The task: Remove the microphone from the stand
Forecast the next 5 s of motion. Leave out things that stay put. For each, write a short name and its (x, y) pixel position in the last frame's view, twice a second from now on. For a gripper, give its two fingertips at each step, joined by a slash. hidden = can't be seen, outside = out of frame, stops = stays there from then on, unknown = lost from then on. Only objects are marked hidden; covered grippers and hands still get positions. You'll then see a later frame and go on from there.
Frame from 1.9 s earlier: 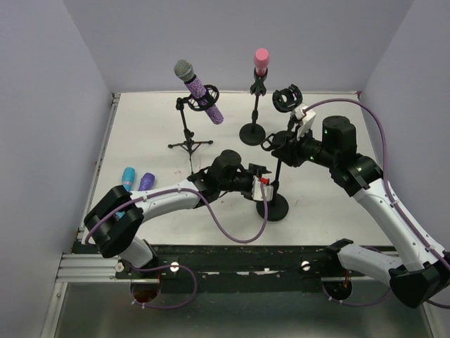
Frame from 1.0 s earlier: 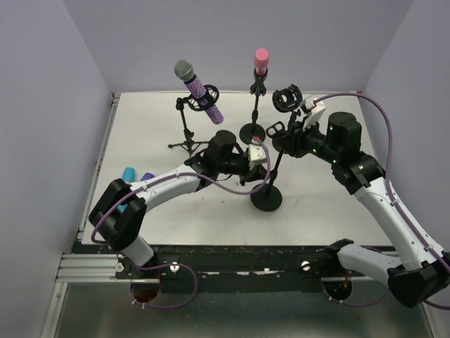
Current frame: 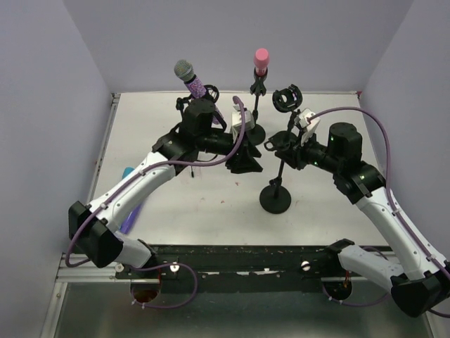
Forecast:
black round-base stand with forked clip: (278, 176) (278, 179) (277, 180) (277, 182) (278, 182) (278, 182) (278, 182) (279, 187) (285, 187) (286, 175) (287, 170)
robot's left gripper: (262, 156)/(263, 169) (246, 154)/(246, 171) (246, 154)/(246, 172) (248, 159)/(248, 173) (269, 165)/(274, 180) (277, 174)/(281, 182) (277, 180)/(277, 180) (276, 184)/(276, 184) (270, 189)/(272, 186) (256, 173)/(260, 180) (254, 179)/(255, 192)
robot's right gripper: (277, 151)/(280, 148) (278, 157)/(281, 154) (279, 159)/(282, 155) (279, 158)/(282, 154) (280, 157)/(283, 154) (281, 159)/(285, 156) (281, 157)/(285, 154) (281, 160)/(285, 157) (284, 160)/(287, 157) (286, 148)/(290, 146) (290, 146)/(294, 144)

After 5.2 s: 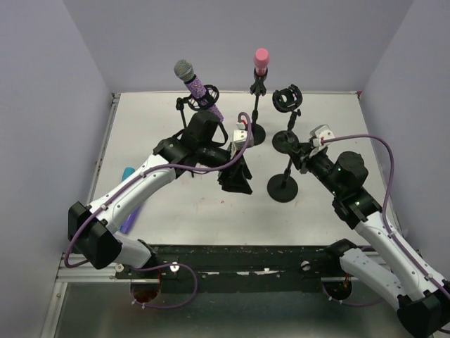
black round-base stand with forked clip: (287, 170) (283, 187) (291, 172) (306, 148) (310, 139) stops
robot's left gripper: (253, 178)/(253, 192) (251, 178)/(251, 193) (249, 178)/(249, 193) (232, 181)/(232, 200) (221, 177)/(223, 194) (213, 169)/(216, 186) (211, 165)/(215, 182) (209, 161)/(214, 178) stops
robot's right gripper: (288, 147)/(292, 144) (282, 175)/(285, 172) (291, 158)/(295, 155) (310, 133)/(314, 132) (308, 123)/(322, 120) (294, 117)/(314, 107) (253, 102)/(273, 91) (244, 88)/(268, 86) (248, 91)/(266, 91) (256, 99)/(259, 99) (241, 96)/(265, 91)

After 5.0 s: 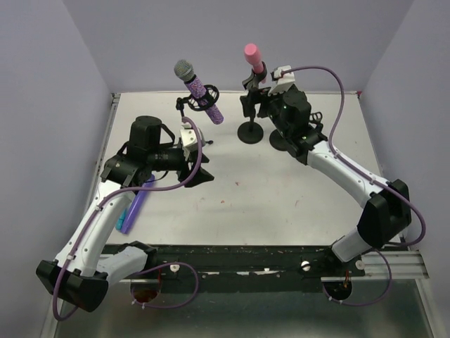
pink microphone: (256, 61) (257, 61) (255, 70) (249, 86) (246, 101) (254, 110) (261, 117) (261, 118) (259, 117) (254, 118) (259, 126)
black round-base stand with cup-shaped clamp: (252, 107) (253, 107) (254, 115) (256, 129) (257, 142) (252, 150) (250, 155) (250, 156) (249, 159) (247, 165) (250, 167)
robot's left gripper: (210, 161)/(214, 177) (210, 161)/(214, 177) (210, 161)/(214, 177) (210, 161)/(215, 177) (211, 160)/(215, 176) (214, 148)/(218, 165) (239, 113)/(242, 138) (264, 113)/(264, 131) (258, 118)/(261, 128) (247, 114)/(257, 130) (250, 116)/(254, 142)
robot's right gripper: (242, 97)/(265, 92) (243, 81)/(264, 86) (245, 88)/(260, 90) (241, 109)/(255, 104) (243, 130)/(252, 119) (250, 145)/(256, 133) (249, 146)/(260, 128) (253, 148)/(265, 129) (256, 153)/(269, 132) stops

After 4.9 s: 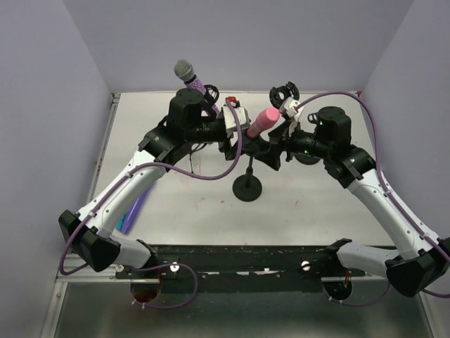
pink microphone: (259, 127) (260, 125) (261, 129) (253, 139) (258, 144) (259, 143) (257, 145) (256, 145) (252, 147) (249, 147) (244, 142)
black round-base stand with cup-shaped clamp: (250, 168) (250, 167) (250, 168) (245, 180) (247, 183) (247, 182) (247, 183) (247, 183) (239, 185) (237, 185) (239, 179)
robot's left gripper: (251, 122)/(256, 148) (261, 110)/(258, 135) (263, 128)/(261, 139) (252, 135)/(254, 146) (256, 136)/(257, 159) (272, 136)/(271, 148) (267, 140)/(266, 153) (269, 140)/(267, 159) (273, 142)/(272, 156) (273, 143)/(272, 157) (264, 131)/(267, 146)
robot's right gripper: (255, 155)/(268, 135) (258, 160)/(271, 139) (262, 161)/(275, 140) (262, 163)/(272, 138) (260, 170)/(265, 144) (264, 174)/(270, 147) (259, 174)/(264, 150) (257, 174)/(260, 155) (259, 165)/(259, 165) (260, 172)/(265, 153) (253, 171)/(256, 147)

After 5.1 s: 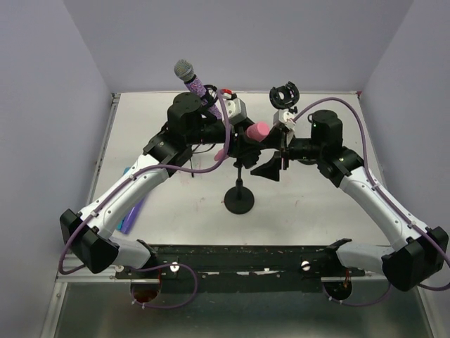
pink microphone: (243, 141) (243, 139) (241, 123) (228, 110) (183, 146) hidden hidden hidden (117, 192) stops
robot's left gripper: (264, 130)/(266, 145) (262, 127)/(266, 141) (262, 121)/(267, 135) (257, 78)/(263, 98) (208, 115)/(217, 132) (147, 157)/(160, 162) (105, 162)/(118, 162) (114, 164)/(126, 164) (117, 171)/(131, 171) (117, 171)/(132, 170) (129, 144)/(147, 153)
robot's right gripper: (251, 171)/(253, 147) (247, 166)/(249, 144) (246, 157)/(246, 150) (245, 160)/(247, 145) (252, 159)/(257, 133) (256, 148)/(267, 125) (257, 150)/(269, 126) (256, 149)/(266, 125) (255, 149)/(265, 125) (256, 150)/(265, 125) (257, 158)/(262, 131)

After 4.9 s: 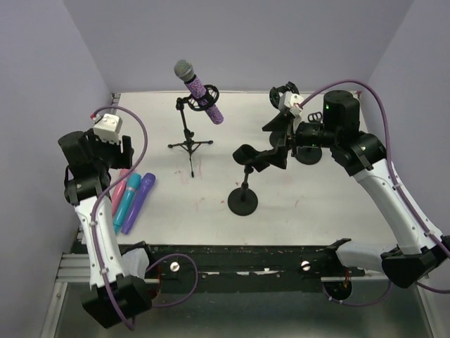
black round-base stand with cup-shaped clamp: (245, 181) (245, 181) (245, 180) (249, 181) (247, 179) (239, 173) (234, 173) (234, 175) (232, 172) (232, 173) (231, 175)
robot's left gripper: (114, 145)/(133, 149) (178, 160)/(187, 177) (214, 179)/(218, 197) (243, 178)/(246, 195) (253, 185)/(253, 186) (228, 171)/(230, 172) (225, 165)/(230, 180) (236, 179)/(236, 181) (230, 170)/(235, 176) (221, 165)/(224, 181) (230, 179)/(230, 182)
robot's right gripper: (256, 156)/(262, 129) (252, 161)/(256, 137) (247, 163)/(248, 151) (256, 168)/(258, 156) (258, 166)/(260, 155) (255, 154)/(260, 147) (258, 165)/(261, 155) (259, 168)/(261, 158) (255, 158)/(261, 151) (257, 165)/(260, 156) (258, 165)/(261, 156)

